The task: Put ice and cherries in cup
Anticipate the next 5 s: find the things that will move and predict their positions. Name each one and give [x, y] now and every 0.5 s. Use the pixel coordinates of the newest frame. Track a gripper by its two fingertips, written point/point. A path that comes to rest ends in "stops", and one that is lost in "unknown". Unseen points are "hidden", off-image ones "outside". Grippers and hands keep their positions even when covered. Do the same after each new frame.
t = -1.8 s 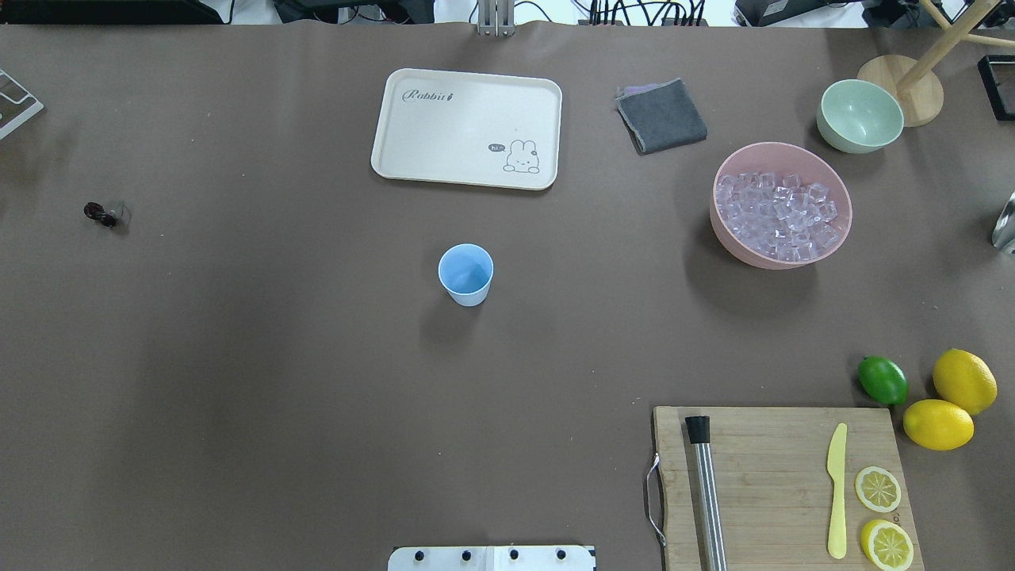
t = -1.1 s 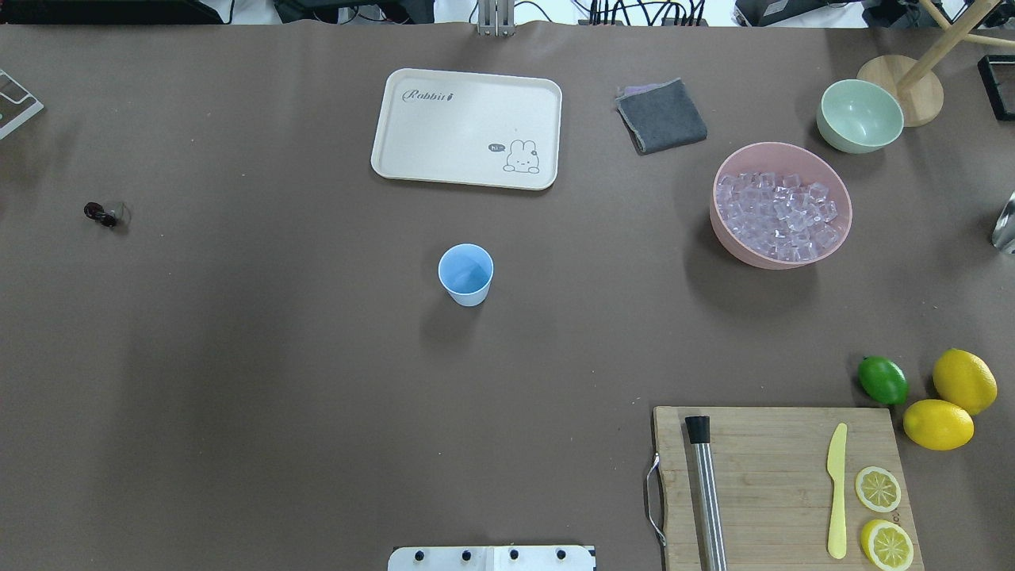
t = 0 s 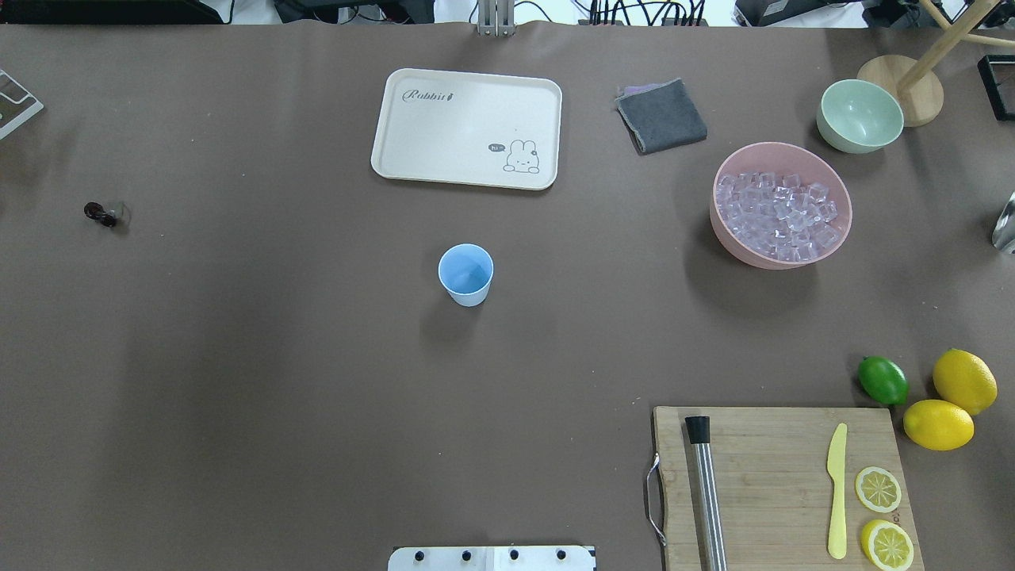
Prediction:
clear ice cube: [780, 227] [780, 227] [780, 227] [780, 227] [779, 220] [777, 211] [776, 202] hidden hidden hidden hidden
robot's right gripper: outside [923, 215]/[980, 194] [809, 230]/[856, 201] [778, 235]/[822, 203] [773, 233]/[809, 207] [783, 225]/[796, 215] [768, 205]/[780, 198] [604, 200]/[619, 196] [462, 230]/[477, 229] [449, 242]/[464, 241] [457, 252]/[499, 249]

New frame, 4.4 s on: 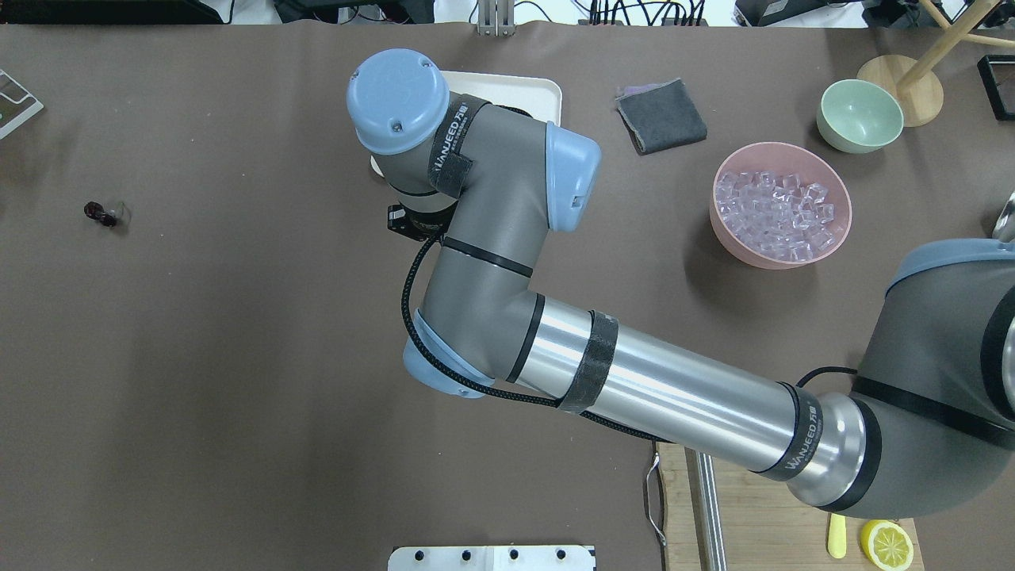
clear ice cube: [774, 217] [774, 217] hidden hidden [774, 217] [774, 217] [774, 217] [774, 217] [772, 217] [718, 214] [663, 211]
robot's right gripper: [448, 241]/[463, 240] [454, 248]/[482, 247] [554, 251]/[617, 241] [705, 223]/[762, 202] [754, 199]/[808, 177] [759, 207]/[805, 189] [756, 218]/[795, 202] [761, 220]/[789, 208] [769, 220]/[787, 212] [768, 212]/[781, 206] [702, 193]/[718, 190]

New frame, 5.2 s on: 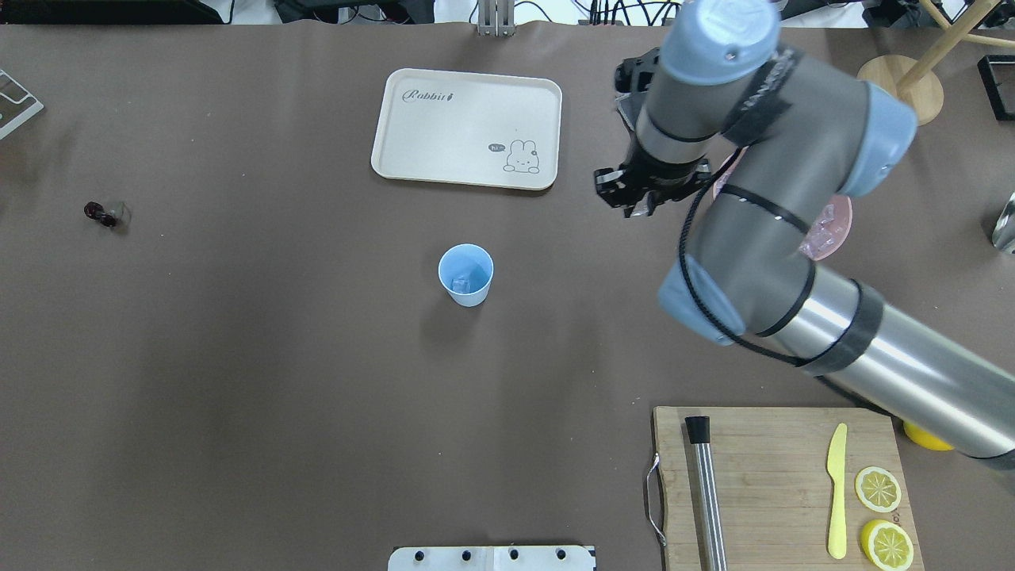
clear ice cube: [639, 209] hidden hidden hidden [466, 279] stops
robot's right gripper: [622, 211]/[639, 209] [451, 240]/[468, 241] [450, 252]/[467, 253] [444, 258]/[491, 260] [553, 256]/[618, 250] [681, 239]/[741, 217] [763, 222]/[820, 193] [787, 220]/[841, 189] [792, 231]/[842, 201] [800, 238]/[837, 214] [802, 239]/[835, 217]

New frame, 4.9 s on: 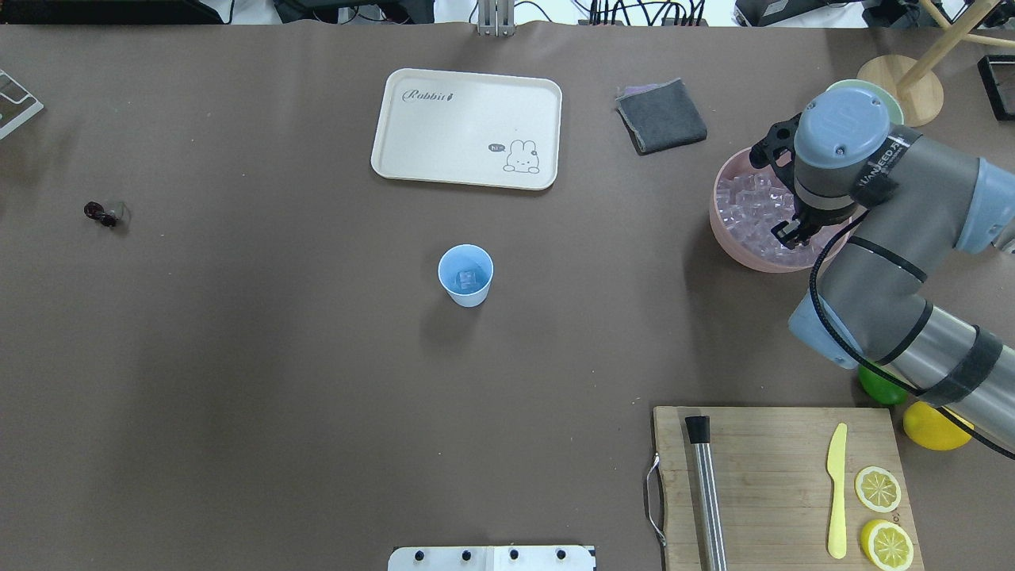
robot's right gripper: [802, 240]/[835, 217] [803, 235]/[832, 215] [810, 231]/[839, 210] [808, 232]/[838, 212] [798, 233]/[830, 214] [804, 236]/[833, 217] [811, 231]/[832, 217] [802, 211]/[826, 196] [760, 191]/[802, 181] [749, 181]/[786, 191] [740, 175]/[768, 194]

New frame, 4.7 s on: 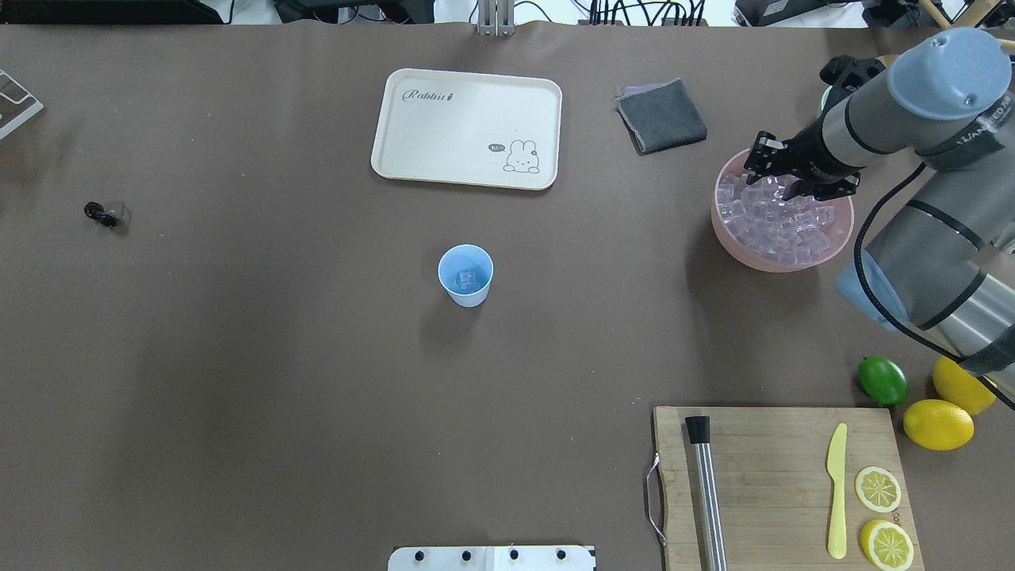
clear ice cube: [749, 224] [747, 223] [745, 223] [744, 222] [738, 222] [737, 223] [735, 225] [736, 223] [716, 190] [616, 194] [458, 239]
robot's right gripper: [749, 179]/[783, 193] [734, 173]/[760, 194] [741, 182]/[766, 204] [738, 200]/[762, 221] [730, 207]/[752, 226] [723, 209]/[745, 228] [721, 212]/[745, 229] [731, 216]/[742, 224] [750, 184]/[762, 193] [608, 176]/[622, 185] [454, 227]/[467, 236]

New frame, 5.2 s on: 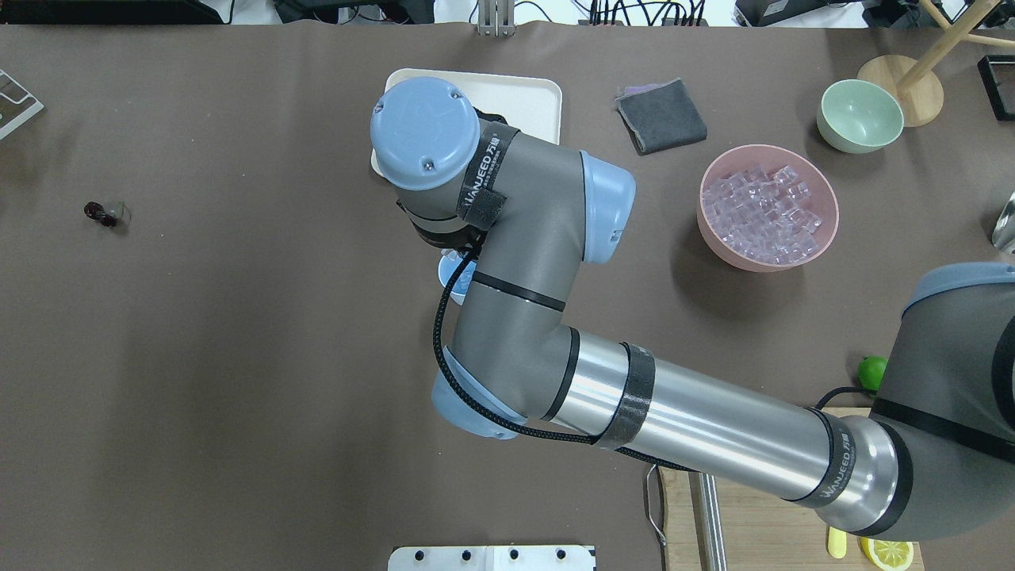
clear ice cube: [458, 257] [458, 268] [457, 276] stops
robot's left gripper: outside outside outside outside outside outside outside [5, 152]/[59, 159] [21, 156]/[74, 161] [57, 176]/[107, 185] [75, 191]/[125, 205]
robot's right gripper: [450, 240]/[464, 248] [454, 246]/[470, 256] [483, 239]/[544, 263] [670, 166]/[740, 171] [960, 66]/outside outside outside outside outside outside outside

